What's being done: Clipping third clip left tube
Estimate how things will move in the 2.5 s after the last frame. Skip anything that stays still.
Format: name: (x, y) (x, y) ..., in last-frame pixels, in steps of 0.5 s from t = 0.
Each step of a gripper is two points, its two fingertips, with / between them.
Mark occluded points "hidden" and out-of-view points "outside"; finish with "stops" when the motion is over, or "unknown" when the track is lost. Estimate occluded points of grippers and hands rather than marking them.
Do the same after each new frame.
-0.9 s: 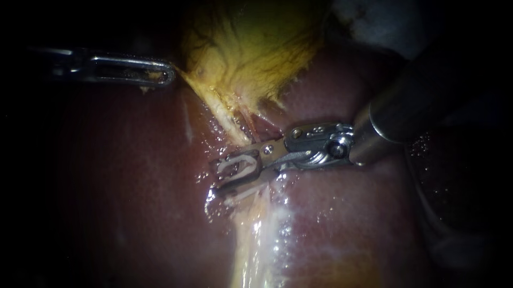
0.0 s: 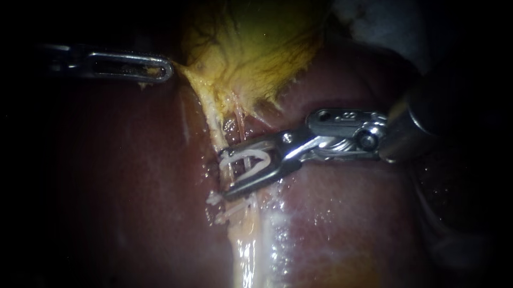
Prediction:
white surgical clip: (245, 165) (256, 165) (259, 167) (252, 171) (223, 173) (216, 159)
right gripper: (220, 154)/(223, 198) (232, 154)/(238, 195) (233, 158)/(240, 195) (229, 162)/(236, 194) (199, 164)/(206, 195) (192, 152)/(196, 179)

